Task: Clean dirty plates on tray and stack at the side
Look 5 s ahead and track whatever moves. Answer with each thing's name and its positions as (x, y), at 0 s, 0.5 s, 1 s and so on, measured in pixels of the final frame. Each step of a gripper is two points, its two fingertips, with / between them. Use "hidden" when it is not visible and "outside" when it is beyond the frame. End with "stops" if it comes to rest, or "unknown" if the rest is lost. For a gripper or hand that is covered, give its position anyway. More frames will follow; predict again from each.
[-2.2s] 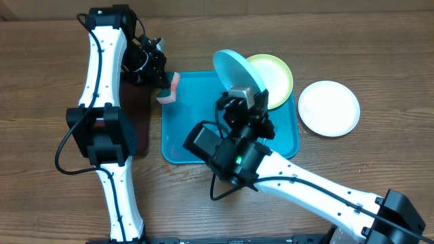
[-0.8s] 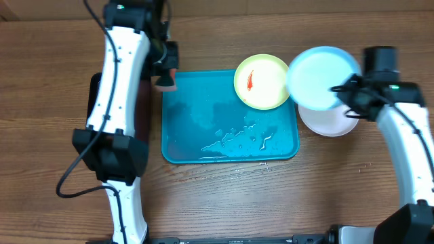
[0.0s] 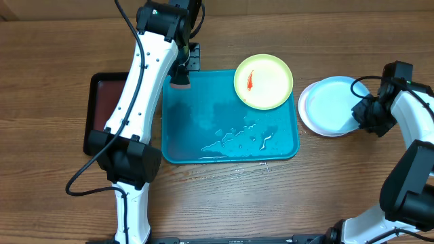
yellow plate: (263, 82) (263, 82) (263, 82) (261, 85) (245, 102) (230, 113) (228, 115) (220, 118) (210, 114) (205, 112) (205, 112)
pink and green sponge: (180, 77) (180, 77) (180, 77) (180, 77) (180, 77) (181, 77) (181, 77) (184, 84) (191, 103) (197, 113) (200, 114)
robot's left gripper: (180, 70)/(180, 70) (180, 71)/(180, 71) (180, 71)/(180, 71) (180, 71)/(180, 71) (180, 71)/(180, 71) (180, 71)/(180, 71) (180, 70)/(181, 70) (186, 79)/(186, 79) (194, 99)/(195, 99) (194, 111)/(194, 111) (207, 112)/(207, 112)
robot's right gripper: (362, 120)/(366, 124) (338, 102)/(348, 110) (293, 82)/(302, 86) (288, 96)/(294, 99) (273, 113)/(273, 113) (249, 119)/(265, 119) (258, 114)/(263, 113) (248, 116)/(248, 116) (237, 118)/(237, 118) stops

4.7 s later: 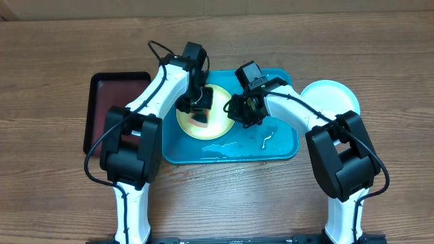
yellow plate: (205, 112) (205, 112) (205, 112) (205, 112) (205, 112) (205, 112) (205, 112) (207, 113) (221, 114) (258, 100) (268, 84)
pink and green sponge: (200, 115) (200, 114) (190, 108) (199, 106) (198, 109) (193, 112) (185, 107) (181, 89) (180, 85) (181, 85) (183, 90)
robot's left gripper: (206, 112)/(206, 112) (196, 111)/(196, 111) (186, 108)/(186, 108) (202, 101)/(203, 101) (207, 111)/(207, 111) (189, 108)/(189, 108) (181, 106)/(181, 106) (178, 81)/(178, 81) (176, 80)/(176, 80) (180, 80)/(181, 80) (181, 85)/(181, 85)
robot's right gripper: (237, 118)/(237, 118) (238, 118)/(238, 118) (238, 118)/(238, 118) (238, 118)/(238, 118) (238, 118)/(238, 118) (238, 118)/(238, 118) (237, 118)/(237, 118) (237, 118)/(237, 118) (254, 120)/(254, 120) (293, 106)/(293, 106) (295, 101)/(295, 101)

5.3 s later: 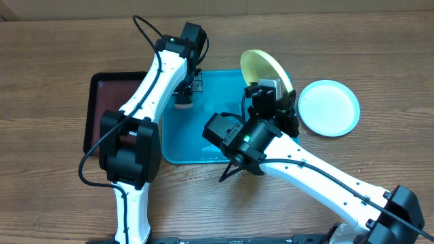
yellow plate: (267, 77) (268, 69) (292, 74) (321, 83) (331, 99) (330, 107) stops
pink and green sponge: (184, 97) (185, 98) (185, 98) (186, 98) (183, 97) (162, 75) (120, 87) (118, 113) (122, 117) stops
robot's left gripper: (183, 93)/(183, 93) (184, 93)/(184, 93) (184, 93)/(185, 93) (185, 93)/(185, 93) (185, 95)/(185, 95) (159, 69)/(160, 69) (117, 82)/(117, 82) (119, 110)/(119, 110) (105, 113)/(136, 112) (112, 54)/(150, 55) (132, 48)/(169, 51)
robot's right gripper: (295, 95)/(295, 95) (296, 91)/(296, 91) (297, 100)/(297, 100) (340, 99)/(340, 99) (364, 121)/(366, 124) (336, 121)/(345, 129) (304, 107)/(318, 115) (293, 109)/(311, 116) (293, 110)/(311, 117) (299, 76)/(334, 84) (312, 59)/(355, 59)

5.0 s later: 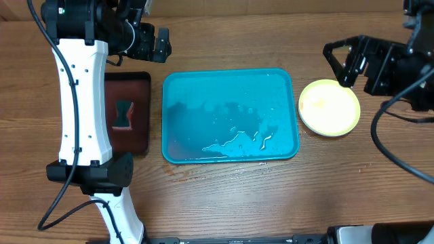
robot's left gripper: (132, 48)/(169, 51) (132, 48)/(169, 51) (132, 48)/(169, 51) (133, 48)/(169, 51) (133, 48)/(169, 51) (133, 48)/(169, 51) (134, 48)/(170, 51) (98, 20)/(150, 35) (96, 73)/(145, 86) (117, 129)/(157, 137) (122, 140)/(159, 146)
robot's right gripper: (312, 59)/(355, 59) (317, 52)/(361, 53) (316, 66)/(363, 52) (302, 131)/(341, 116) (296, 146)/(332, 132) stops

